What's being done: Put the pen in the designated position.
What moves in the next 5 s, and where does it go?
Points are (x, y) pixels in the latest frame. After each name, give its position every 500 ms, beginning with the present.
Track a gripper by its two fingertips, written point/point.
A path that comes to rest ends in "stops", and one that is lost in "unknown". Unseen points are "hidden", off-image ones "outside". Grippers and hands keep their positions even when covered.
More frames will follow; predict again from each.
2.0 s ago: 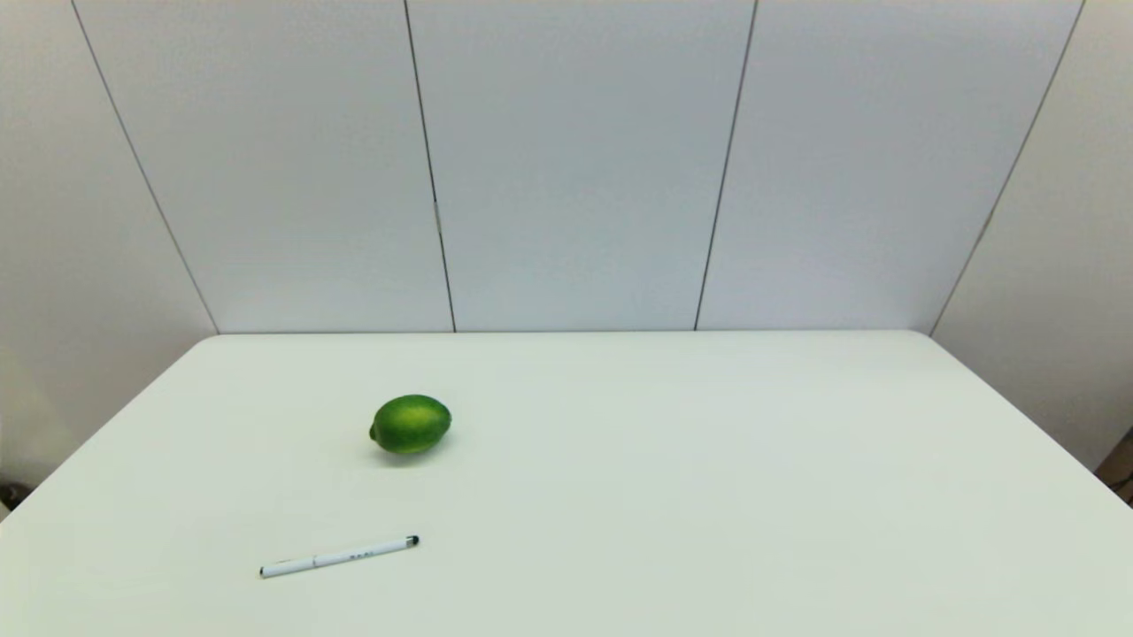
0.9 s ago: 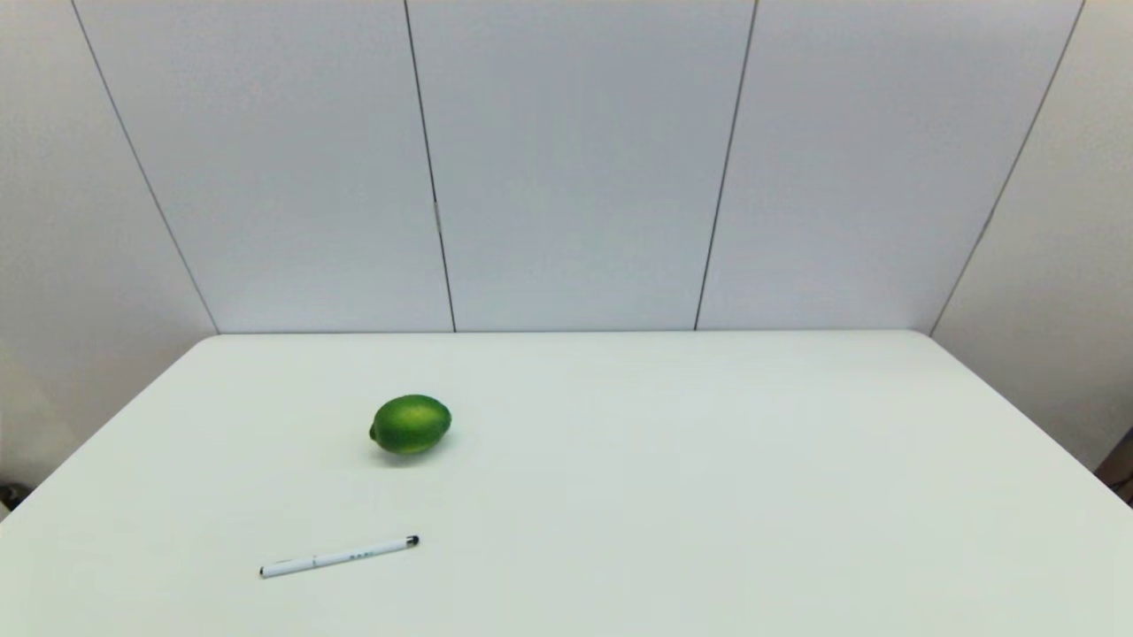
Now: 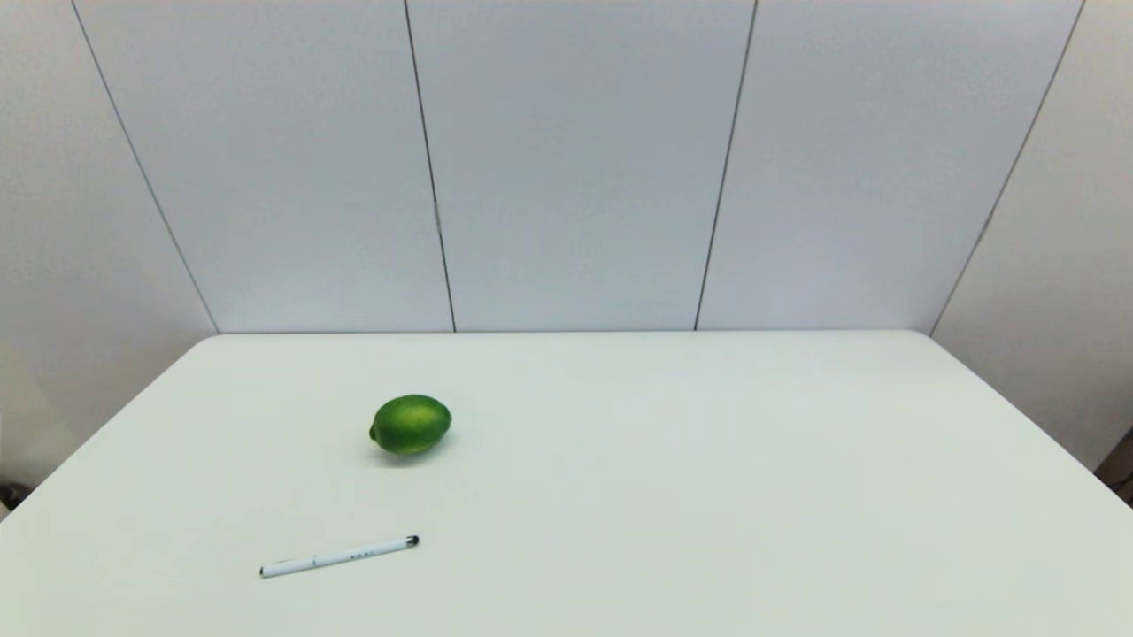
black robot gripper: outside outside (0, 372)/(42, 448) (38, 338)/(101, 412) (101, 283)/(198, 352) (223, 347)/(258, 449) (280, 399)/(287, 511) (300, 449)/(301, 558) (312, 474)/(314, 579) (320, 503)/(318, 610) (328, 516)/(323, 625)

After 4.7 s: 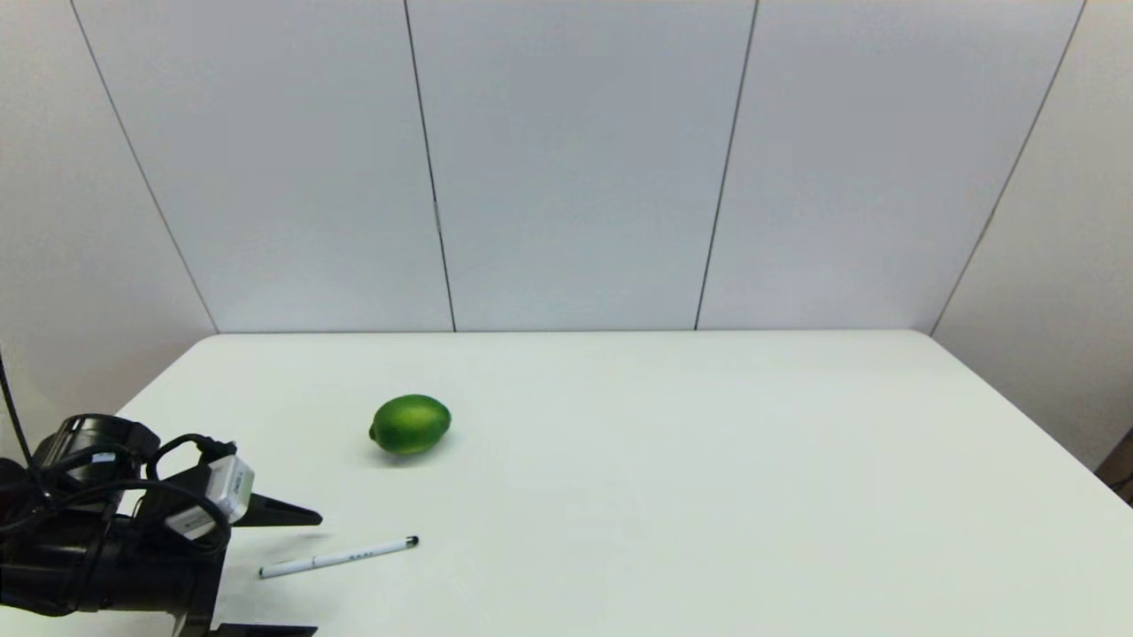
white pen: (340, 556) (340, 556) (340, 556) (340, 556) (340, 557) (340, 559) (342, 508) (344, 443) (347, 378) (362, 359) (380, 347)
black robot gripper: (322, 518)/(317, 630) (333, 514)/(329, 621) (350, 509)/(345, 612) (352, 519)/(348, 596) (351, 533)/(349, 581) (349, 546)/(349, 566) (351, 497)/(351, 511) (353, 432)/(354, 445) (356, 368)/(357, 380) (369, 350)/(371, 362) (385, 339)/(386, 350)

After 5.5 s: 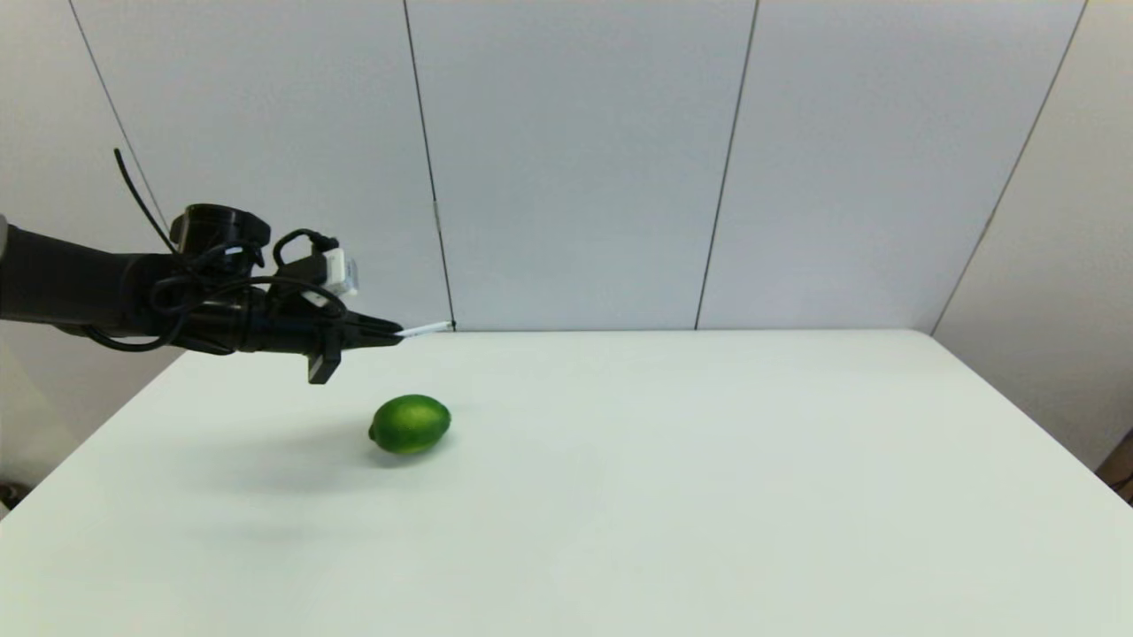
white pen: (398, 334) (405, 348) (412, 360) (418, 376) (420, 386) stops
black robot gripper: (402, 327)/(402, 338) (409, 340)/(407, 350) (416, 351)/(414, 361) (421, 369)/(420, 379) (425, 377)/(423, 388) (427, 379)/(425, 390) (428, 377)/(425, 392) (426, 364)/(419, 394) (423, 350)/(413, 396) (397, 311)/(391, 346) (368, 267)/(366, 287)

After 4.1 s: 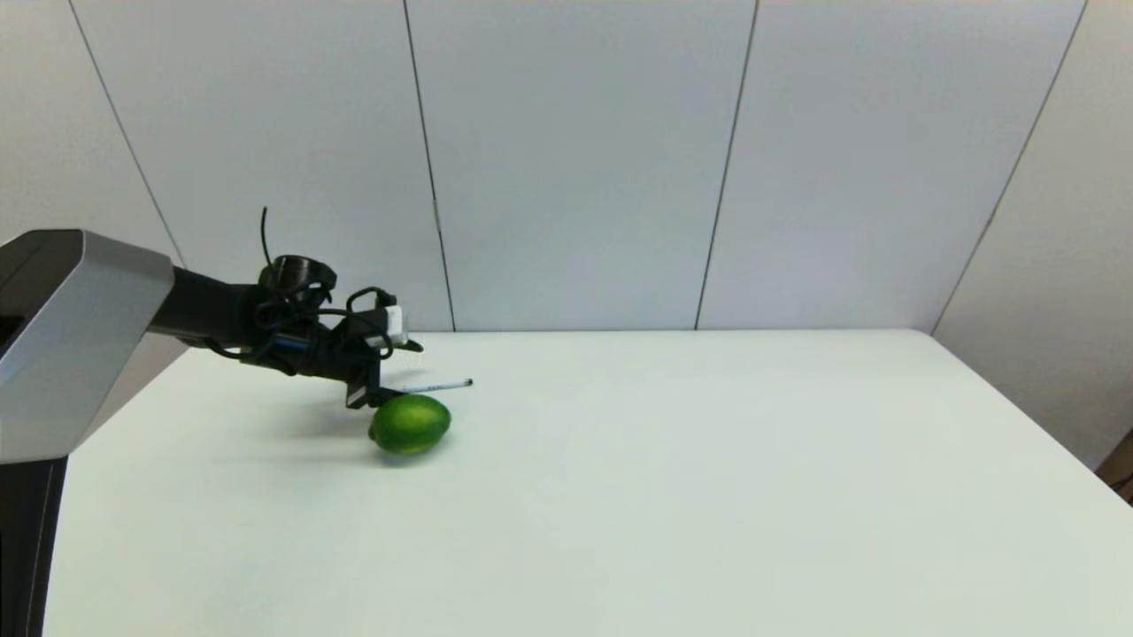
black robot gripper: (423, 349)/(413, 396) (394, 305)/(388, 338) (364, 262)/(363, 279) (332, 215)/(336, 219) (257, 170)/(274, 170) (40, 268)/(158, 296) (6, 474)/(100, 532) outside outside outside outside

